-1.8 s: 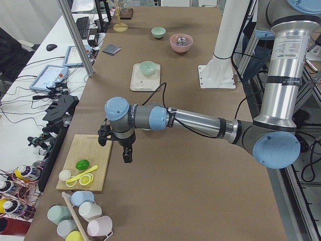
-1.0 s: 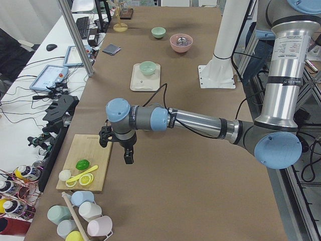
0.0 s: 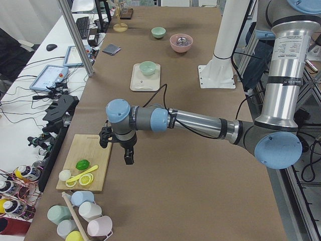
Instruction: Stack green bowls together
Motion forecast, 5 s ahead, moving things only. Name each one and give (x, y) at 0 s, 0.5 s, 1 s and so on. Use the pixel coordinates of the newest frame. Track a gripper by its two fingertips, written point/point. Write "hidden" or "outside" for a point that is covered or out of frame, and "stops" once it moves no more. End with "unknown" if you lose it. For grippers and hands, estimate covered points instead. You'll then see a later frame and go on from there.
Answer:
robot's left gripper: (132, 162)/(133, 145) (131, 162)/(133, 145) (132, 162)/(133, 145) (132, 163)/(133, 145) (132, 162)/(133, 145) (131, 161)/(132, 144) (123, 153)/(127, 137) (121, 140)/(127, 126) (127, 130)/(131, 116) (134, 134)/(138, 122) (141, 134)/(144, 122)

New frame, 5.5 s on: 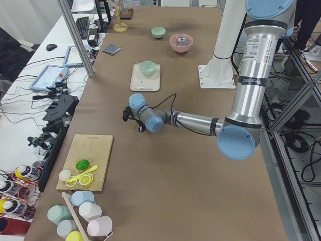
green bowl: hidden hidden (127, 82) (127, 80) (127, 78) (129, 75) (131, 73) (135, 71) (140, 68) (146, 66) (147, 65)
green bowl: (159, 33) (159, 33) (159, 33) (159, 33) (159, 33) (158, 32) (156, 30) (154, 29) (152, 27) (151, 25) (150, 24)
robot's left gripper: (145, 129)/(145, 128) (140, 122)/(140, 121) (130, 99)/(130, 98) (130, 86)/(130, 85) (130, 85)/(130, 84) (131, 84)/(130, 84) (132, 83)/(132, 82) (140, 75)/(139, 74) (142, 68)/(142, 68) (146, 68)/(146, 68) (148, 69)/(148, 68)
robot's right gripper: (156, 5)/(156, 1) (155, 6)/(155, 3) (156, 15)/(155, 12) (159, 23)/(158, 19) (160, 29)/(158, 26) (159, 30)/(158, 29) (157, 29)/(157, 29) (154, 25)/(154, 25) (151, 24)/(151, 24) stops

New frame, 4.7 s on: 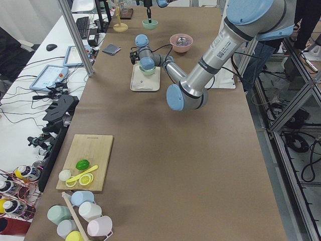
green bowl: (150, 24) (150, 24) (150, 25) (150, 25) (148, 32) (148, 41) (148, 50) (148, 58) (148, 58) (148, 60) (147, 62)
robot's left gripper: (147, 68)/(147, 68) (148, 69)/(148, 68) (147, 69)/(147, 69) (144, 73)/(143, 64) (134, 77)/(132, 66) (128, 89)/(127, 77) (128, 91)/(127, 78) (128, 92)/(127, 80) stops
robot's right gripper: (151, 23)/(151, 23) (151, 23)/(151, 23) (151, 23)/(151, 23) (151, 23)/(151, 23) (149, 31)/(149, 31) (150, 44)/(150, 44) (148, 53)/(148, 52) (150, 57)/(150, 57) (150, 58)/(151, 57) (149, 57)/(149, 57) (148, 57)/(148, 57)

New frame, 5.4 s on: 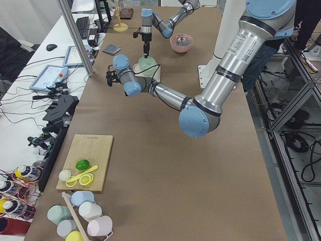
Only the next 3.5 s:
robot's left gripper: (128, 94)/(127, 82) (128, 95)/(127, 82) (117, 100)/(118, 87) (103, 129)/(107, 114) (102, 160)/(108, 144) (114, 167)/(118, 149) (124, 177)/(127, 158) (128, 179)/(131, 161)
robot's right gripper: (146, 59)/(148, 57) (143, 52)/(145, 50) (137, 38)/(139, 36) (138, 21)/(138, 16) (146, 9)/(145, 3) (154, 4)/outside (158, 3)/outside (158, 3)/outside

